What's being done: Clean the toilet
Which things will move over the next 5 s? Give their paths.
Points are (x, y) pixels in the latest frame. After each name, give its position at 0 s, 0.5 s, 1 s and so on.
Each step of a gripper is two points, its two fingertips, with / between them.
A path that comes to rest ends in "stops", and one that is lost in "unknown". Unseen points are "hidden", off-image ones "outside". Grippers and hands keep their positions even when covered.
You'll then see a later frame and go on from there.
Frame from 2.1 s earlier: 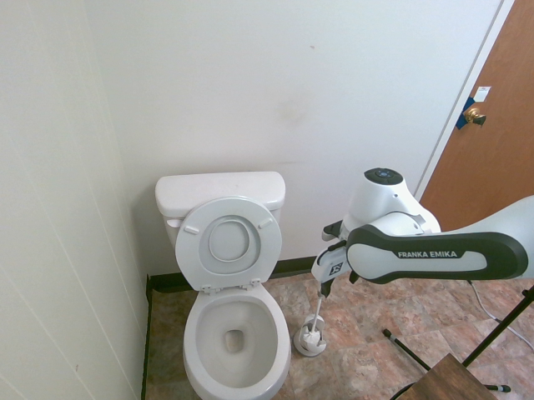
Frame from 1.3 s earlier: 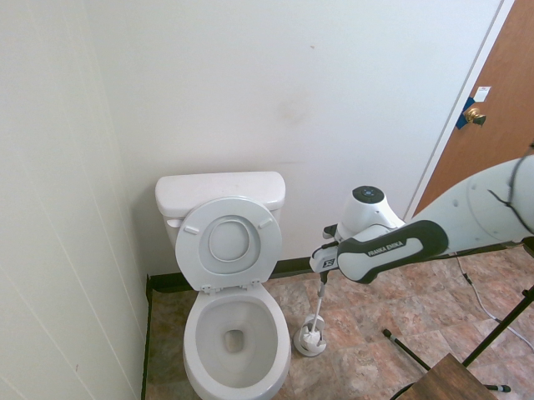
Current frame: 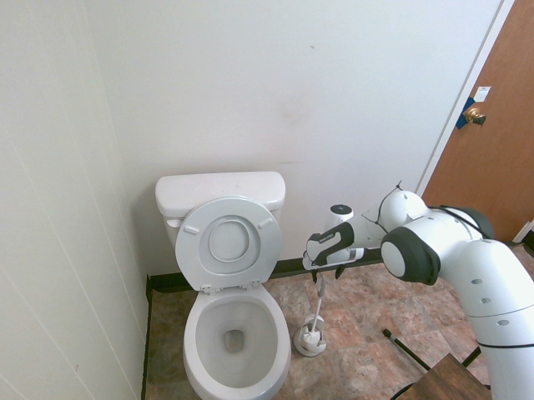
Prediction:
white toilet brush: (315, 317) (315, 317) (315, 317) (315, 317) (316, 317) (319, 318) (322, 319) (332, 316) (346, 295) (337, 274) (298, 279)
robot gripper: (315, 283)/(336, 279) (314, 290)/(334, 286) (314, 291)/(332, 287) (316, 292)/(328, 289) (319, 291)/(325, 290) (324, 298)/(330, 297) (330, 306)/(336, 304) (342, 304)/(348, 302) (356, 282)/(363, 279) (347, 256)/(355, 252) (306, 263)/(315, 258)

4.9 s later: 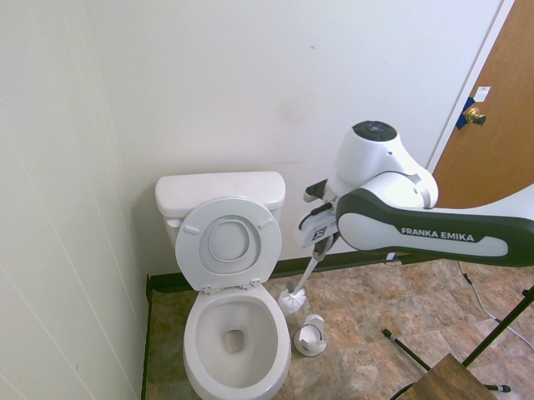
white toilet brush: (305, 277) (257, 291) (238, 303) (221, 311) (219, 320) (216, 329) (228, 336) (247, 337) (248, 325) (242, 308) (230, 309)
robot gripper: (315, 260)/(323, 256) (260, 276)/(268, 272) (237, 285)/(245, 282) (219, 299)/(226, 296) (215, 310)/(223, 307) (212, 321)/(220, 318) (232, 329)/(240, 325) (258, 330)/(265, 327) (260, 317)/(267, 314) (250, 297)/(257, 295) (234, 295)/(241, 291)

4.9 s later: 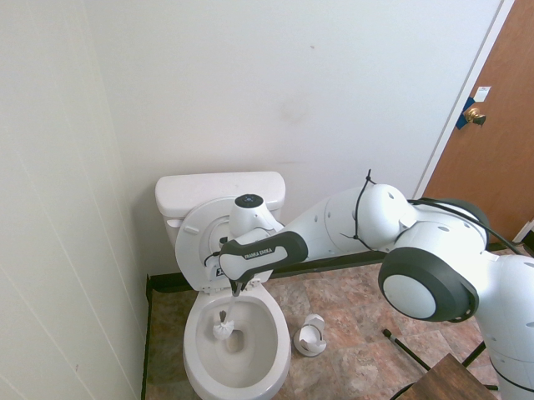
white toilet brush: (229, 310) (236, 301) (293, 281) (312, 271) (343, 279) (336, 299) (332, 310) (322, 316) (321, 317) (318, 318) (315, 318)
robot gripper: (234, 296)/(241, 292) (239, 286)/(247, 284) (301, 265)/(309, 264) (323, 255)/(330, 254) (351, 263)/(357, 263) (345, 282)/(352, 281) (338, 293)/(345, 293) (326, 303)/(333, 301) (324, 303)/(331, 302) (320, 301)/(327, 300) (318, 297)/(324, 296)

